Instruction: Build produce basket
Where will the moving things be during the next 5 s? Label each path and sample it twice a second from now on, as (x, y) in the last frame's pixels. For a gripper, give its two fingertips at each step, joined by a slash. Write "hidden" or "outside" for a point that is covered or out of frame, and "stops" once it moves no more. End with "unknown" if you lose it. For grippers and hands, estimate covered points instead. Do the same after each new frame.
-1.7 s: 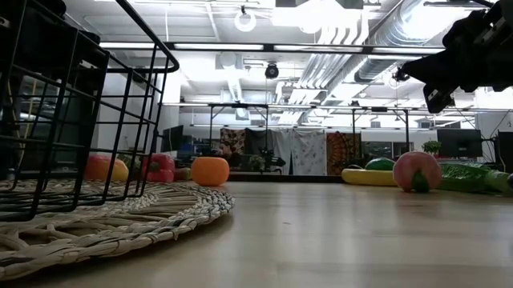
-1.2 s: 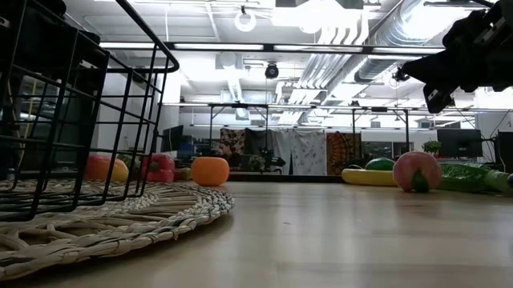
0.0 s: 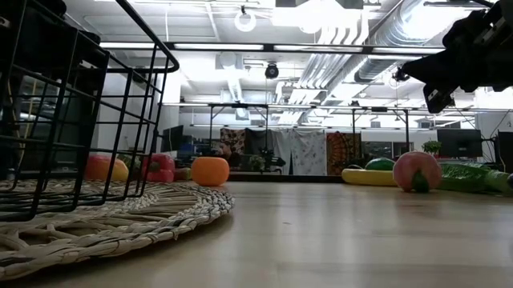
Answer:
red bell pepper: (158, 168) (158, 168) (158, 168) (158, 168) (158, 168) (158, 168) (159, 168) (156, 167) (155, 166) (166, 154) (186, 93)
robot's left gripper: (99, 23)/(99, 23) (132, 20)/(131, 17) (164, 62)/(166, 53) (168, 98)/(179, 94) (156, 128)/(173, 129) (155, 143)/(174, 143) (155, 145)/(174, 145) (153, 151)/(172, 150) (155, 151)/(169, 151) (167, 141)/(179, 139) (196, 73)/(203, 64)

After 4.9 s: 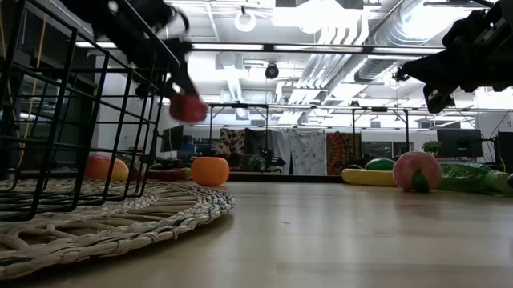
red bell pepper: (188, 108) (179, 35) hidden hidden hidden (26, 16) (18, 56) (15, 110) (38, 142) (63, 137) (81, 127)
black wire basket: (83, 112) (83, 112) (83, 112) (83, 112) (83, 112) (83, 112) (83, 112) (83, 112) (85, 113) (91, 114) (97, 114)
robot's left gripper: (191, 91)/(199, 84) outside outside outside outside outside (17, 6)/outside outside (55, 111)/(2, 130) (85, 90)/(23, 119) (98, 84)/(44, 115)

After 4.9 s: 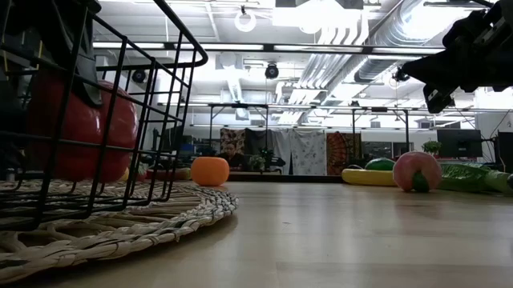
red bell pepper: (81, 126) (81, 129) (80, 132) (80, 141) (85, 155) stops
robot's left gripper: (98, 84)/(44, 115) (98, 85)/(42, 115) (115, 69)/(59, 100) (110, 74)/(32, 110) (147, 36)/(76, 80) outside outside (191, 4)/outside (192, 16)/outside (179, 18)/outside (179, 23)/(175, 2)
robot's right gripper: (401, 72)/(401, 72) (401, 72)/(401, 72) (401, 72)/(401, 72) (401, 72)/(401, 72) (401, 72)/(401, 72) (401, 72)/(401, 72) (401, 72)/(401, 72) (401, 72)/(401, 72) (401, 72)/(401, 72) (401, 72)/(401, 72) (395, 49)/(395, 49)

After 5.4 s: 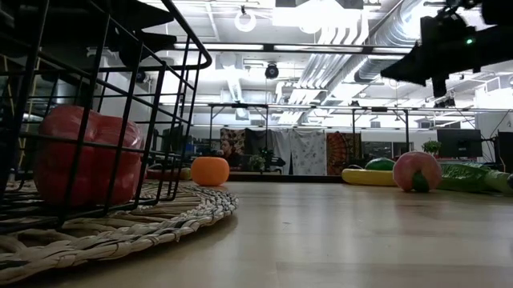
yellow banana: (374, 177) (374, 177) (374, 176) (376, 175) (375, 167) (374, 157) (357, 134) (329, 102) (301, 70) (264, 62) (244, 55)
green lime: (381, 170) (381, 170) (381, 170) (381, 170) (380, 171) (379, 171) (376, 171) (371, 172) (365, 172) stops
robot's left gripper: (179, 25)/(176, 5) (179, 26)/(177, 5) (179, 26)/(177, 5) (179, 27)/(177, 7) (179, 27)/(177, 7) (179, 29)/(177, 9) (179, 29)/(177, 9) (179, 23)/outside (183, 30)/(183, 7) (214, 36)/(215, 15) (236, 21)/outside
robot's right gripper: (379, 76)/(380, 76) (373, 118)/(387, 121) (371, 160)/(388, 158) (378, 180)/(394, 172) (381, 186)/(394, 178) (389, 175)/(392, 173) (323, 118)/(326, 120) (291, 48)/(292, 52) (290, 46)/(292, 51) (254, 64)/(256, 67) (239, 57)/(241, 60)

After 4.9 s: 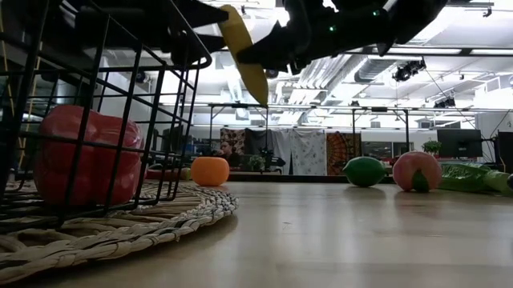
yellow banana: (244, 55) (244, 54) (239, 58) (218, 60) (193, 48) (189, 32) (184, 16) (123, 5) (70, 4) (50, 6) (34, 8)
robot's left gripper: (232, 26)/(230, 2) (249, 22)/(249, 1) (248, 20)/(248, 13) (229, 35)/(230, 30) (193, 10)/(190, 3) (188, 11)/(186, 3) (187, 0)/outside outside outside outside outside
robot's right gripper: (239, 57)/(241, 60) (239, 57)/(241, 60) (239, 58)/(242, 63) (265, 58)/(268, 65) (306, 33)/(306, 43) (314, 26)/(314, 38) (314, 26)/(314, 38) (314, 26)/(314, 38) (314, 26)/(314, 39) (313, 29)/(313, 42) (313, 31)/(313, 43)

